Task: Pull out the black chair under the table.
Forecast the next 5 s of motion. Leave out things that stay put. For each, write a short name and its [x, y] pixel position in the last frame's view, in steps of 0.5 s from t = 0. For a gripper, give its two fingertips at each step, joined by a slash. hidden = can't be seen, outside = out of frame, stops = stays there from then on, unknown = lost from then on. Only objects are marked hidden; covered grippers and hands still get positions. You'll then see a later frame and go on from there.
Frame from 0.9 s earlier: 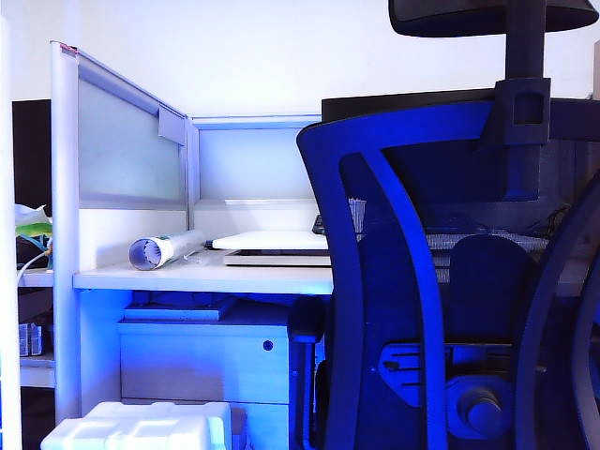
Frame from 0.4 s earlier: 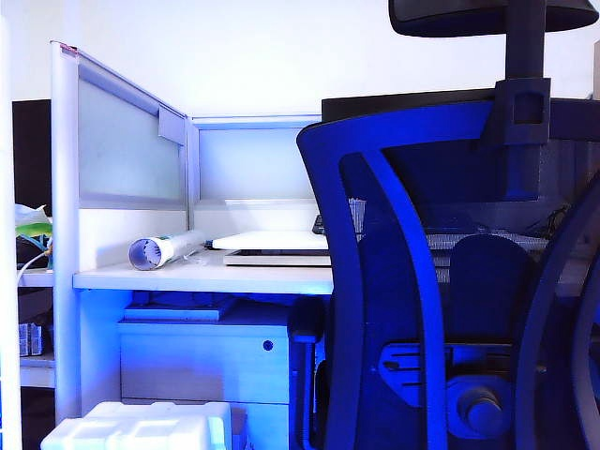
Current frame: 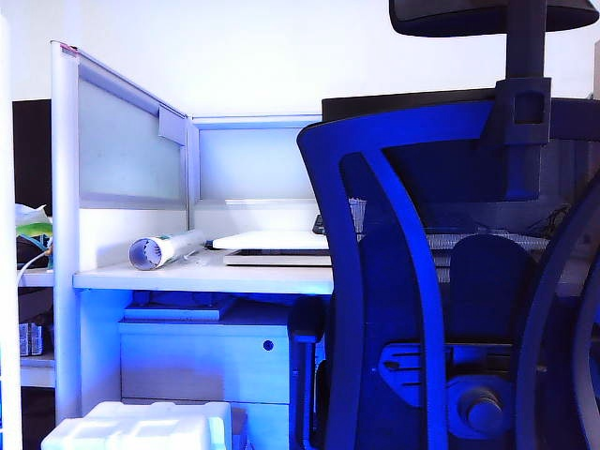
black mesh office chair: [461, 261] [461, 261] [461, 261] [461, 261] [461, 261] [463, 261] [475, 264] [494, 271] [510, 276] [512, 277] [517, 277]
robot's right gripper: outside outside outside [495, 23]/[557, 42] [472, 28]/[526, 44] [488, 22]/[510, 26] outside outside outside outside outside

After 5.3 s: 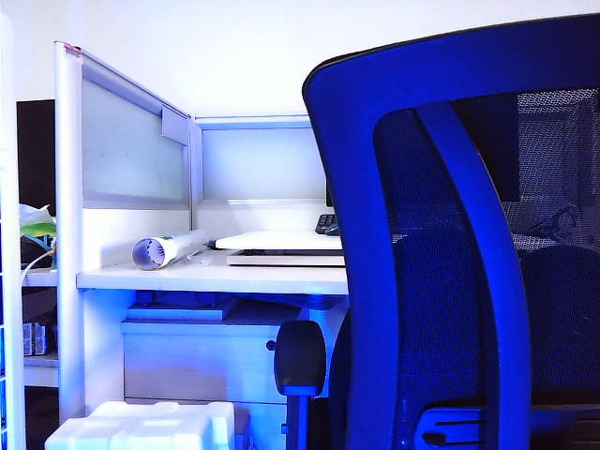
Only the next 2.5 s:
black mesh office chair: [519, 278] [519, 278] [513, 276] [502, 274] stops

